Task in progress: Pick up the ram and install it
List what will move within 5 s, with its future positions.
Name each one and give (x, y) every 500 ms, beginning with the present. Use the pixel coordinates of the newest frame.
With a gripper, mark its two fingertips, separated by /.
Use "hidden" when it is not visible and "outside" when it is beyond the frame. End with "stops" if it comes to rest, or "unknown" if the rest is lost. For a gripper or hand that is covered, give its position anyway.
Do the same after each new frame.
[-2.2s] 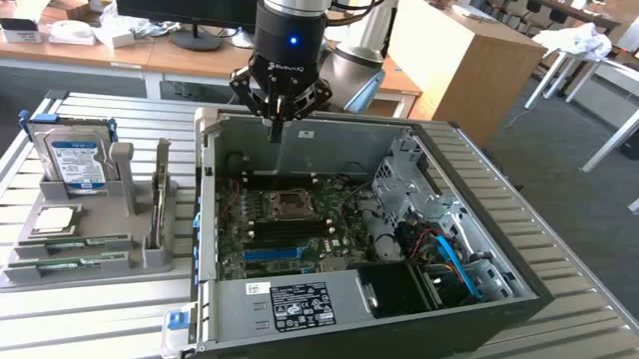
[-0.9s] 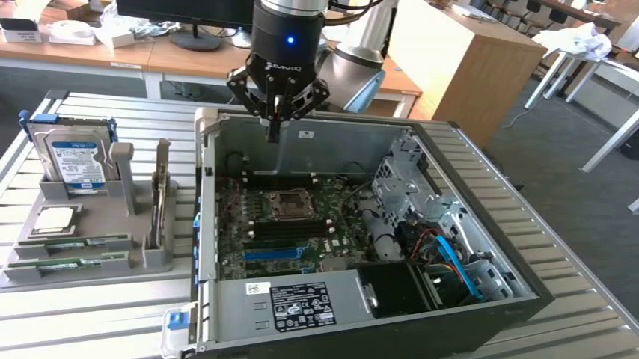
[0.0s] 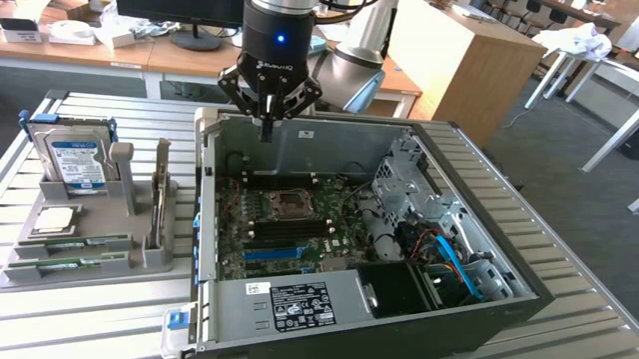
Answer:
gripper: (265, 138)/(265, 138) (261, 138)/(261, 138) (257, 138)/(257, 138) (253, 138)/(252, 138) (248, 138)/(248, 138) (242, 137)/(242, 137) (236, 137)/(236, 137) (229, 137)/(229, 137) (221, 136)/(221, 136) (213, 136)/(213, 136) (205, 136)/(205, 136)

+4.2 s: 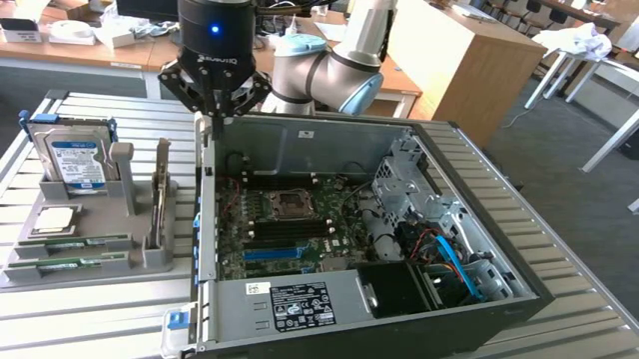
gripper: (218, 136)/(218, 136) (210, 136)/(210, 136) (202, 136)/(202, 136) (194, 135)/(193, 135) (184, 135)/(184, 135) (173, 134)/(173, 134) (163, 134)/(163, 134) (153, 134)/(153, 134) (142, 133)/(142, 133) (132, 133)/(132, 133) (122, 132)/(122, 132)

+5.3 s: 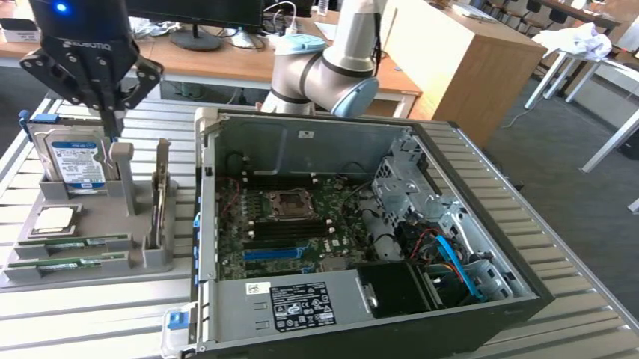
gripper: (116, 132)/(116, 132) (105, 132)/(105, 132) (92, 131)/(91, 131) (79, 131)/(79, 131) (66, 130)/(66, 130) (55, 130)/(55, 130) (54, 130)/(54, 130) (54, 130)/(54, 130) (53, 131)/(53, 131) stops

